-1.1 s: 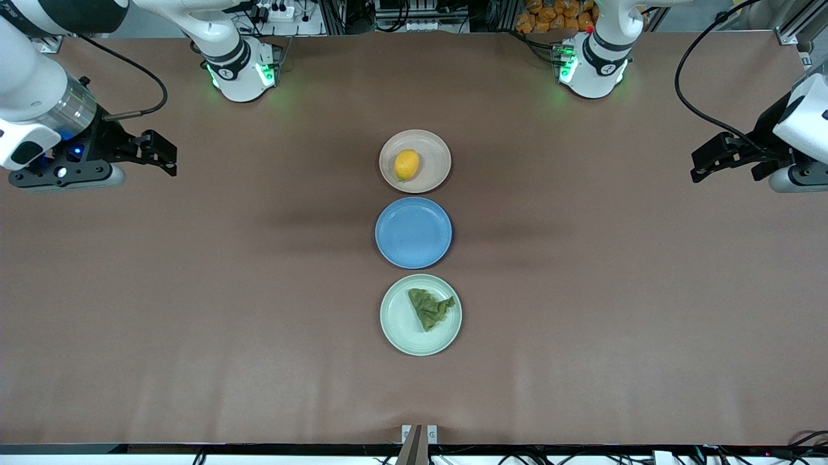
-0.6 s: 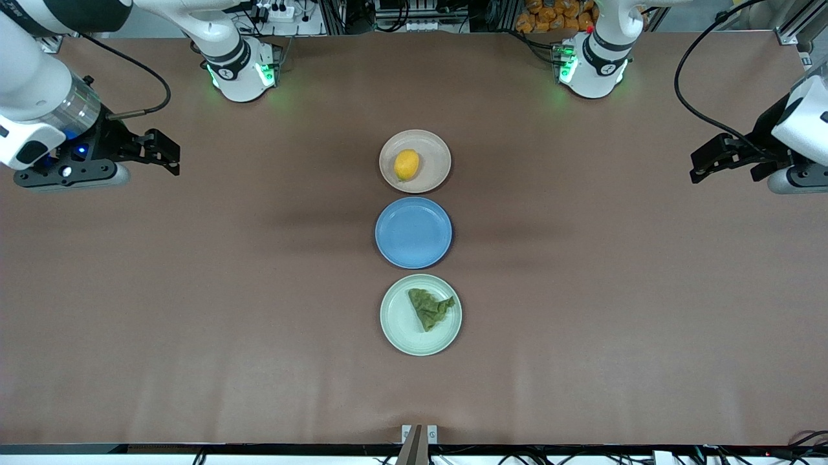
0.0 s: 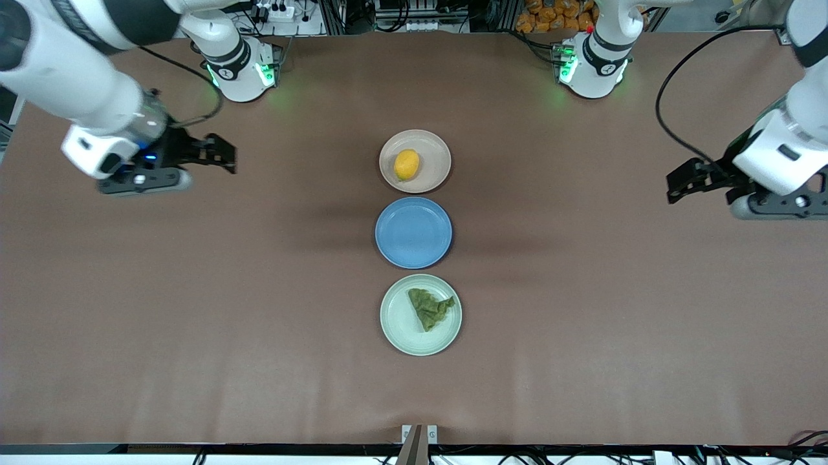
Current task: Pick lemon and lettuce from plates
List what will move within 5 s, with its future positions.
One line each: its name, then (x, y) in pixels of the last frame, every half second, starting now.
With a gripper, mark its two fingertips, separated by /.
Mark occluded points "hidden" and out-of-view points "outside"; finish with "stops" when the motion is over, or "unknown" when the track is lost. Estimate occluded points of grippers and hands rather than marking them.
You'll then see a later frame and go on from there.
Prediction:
yellow lemon: (408, 164) (408, 164) (408, 164) (408, 164) (408, 164) (408, 164) (408, 164) (405, 164) (373, 176) (314, 208) (270, 222)
robot's left gripper: (671, 200)/(725, 200) (613, 233)/(661, 238) (532, 258)/(575, 267) (469, 290)/(509, 301) (434, 308)/(470, 321) (417, 308)/(451, 321) (415, 310)/(447, 322) (416, 309)/(443, 320) (426, 315)/(434, 319) (430, 311)/(430, 311) (434, 305)/(435, 306)
robot's right gripper: (187, 175)/(233, 169) (277, 159)/(320, 157) (363, 147)/(400, 147) (391, 154)/(425, 152) (391, 156)/(424, 158) (394, 158)/(425, 161) (399, 159)/(421, 162) (402, 155)/(424, 157) (362, 168)/(386, 167) (300, 200)/(324, 196) (261, 217)/(284, 213)

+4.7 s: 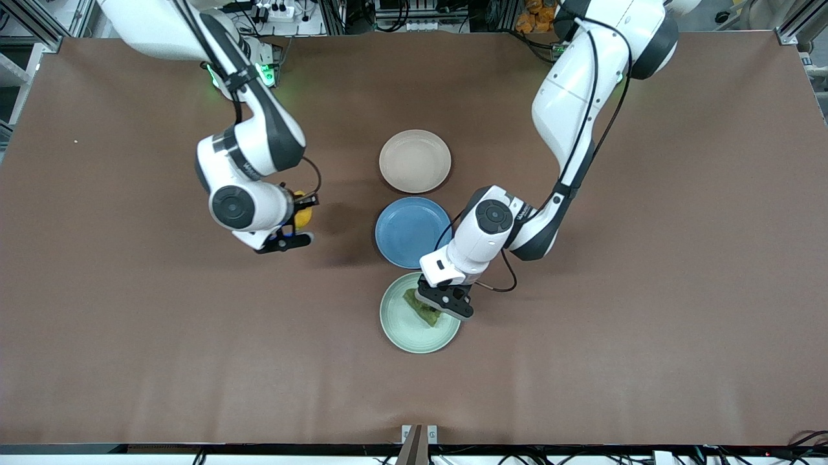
yellow lemon: (301, 213) (253, 226) (247, 226) stops
green lettuce leaf: (427, 304) (444, 303) (498, 299) (553, 285) (588, 265) (594, 271) (594, 275) stops
robot's left gripper: (430, 309)/(431, 309) (439, 305)/(440, 306) (483, 307)/(484, 307) (560, 294)/(560, 294) (586, 266)/(587, 266) (595, 278)/(596, 278) (597, 286)/(613, 286) (637, 295)/(682, 297) (709, 251)/(765, 254) (720, 198)/(778, 196) (713, 173)/(770, 171)
robot's right gripper: (287, 206)/(311, 201) (239, 223)/(262, 220) (228, 224)/(251, 221) (226, 224)/(258, 220) (197, 223)/(234, 217) (141, 213)/(186, 205) (101, 194)/(153, 186) (88, 187)/(143, 179) (88, 181)/(144, 173) stops

